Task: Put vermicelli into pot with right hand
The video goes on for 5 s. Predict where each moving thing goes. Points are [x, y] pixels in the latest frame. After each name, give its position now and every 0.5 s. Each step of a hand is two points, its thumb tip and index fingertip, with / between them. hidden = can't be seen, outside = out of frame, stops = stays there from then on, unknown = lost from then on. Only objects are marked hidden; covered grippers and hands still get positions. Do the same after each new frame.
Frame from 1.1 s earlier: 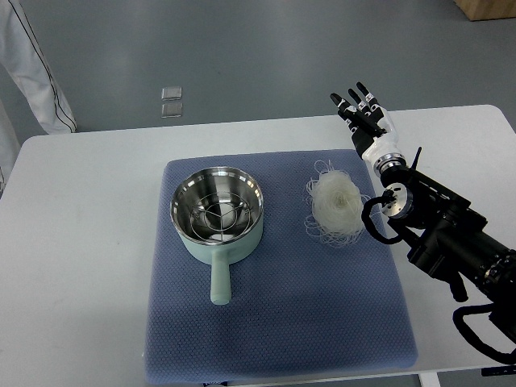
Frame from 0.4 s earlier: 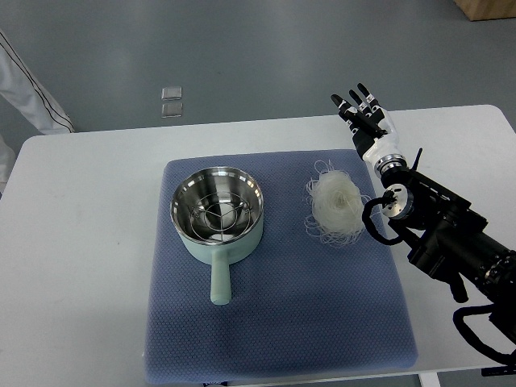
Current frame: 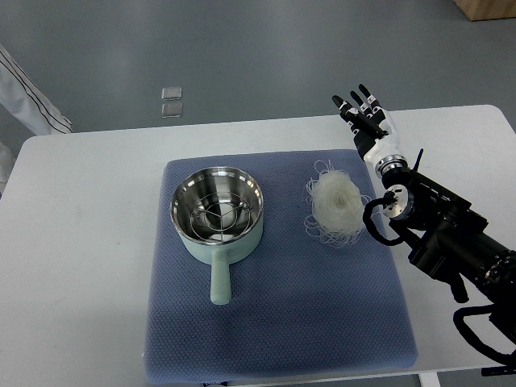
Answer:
white vermicelli bundle: [337, 204] [337, 204] [337, 204] [337, 204] [337, 204] [339, 207] [339, 211] [330, 195] [289, 160] [245, 157] [214, 200]
black and white robot hand: [333, 97]/[360, 85] [331, 98]/[355, 75] [325, 102]/[340, 49] [348, 191]/[301, 147] [359, 206]/[301, 183] [365, 214]/[314, 192] [356, 218]/[318, 193] [341, 196]/[312, 175] [302, 158]/[271, 134] [259, 152]/[226, 127] [227, 193]/[190, 169]

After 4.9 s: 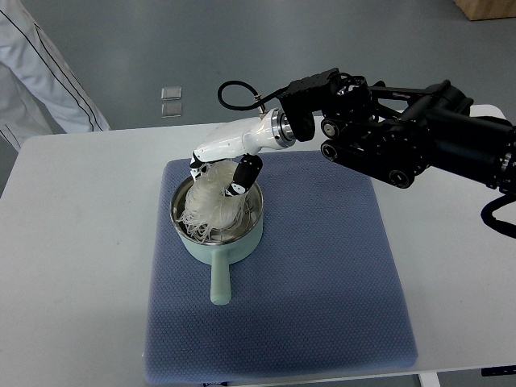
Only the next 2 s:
white vermicelli bundle: [214, 198] [214, 206] [214, 212] stops
black and white robot hand: [227, 193]/[193, 170] [226, 191]/[176, 161] [223, 172]/[163, 133] [226, 84]/[204, 10] [318, 44]/[348, 5]

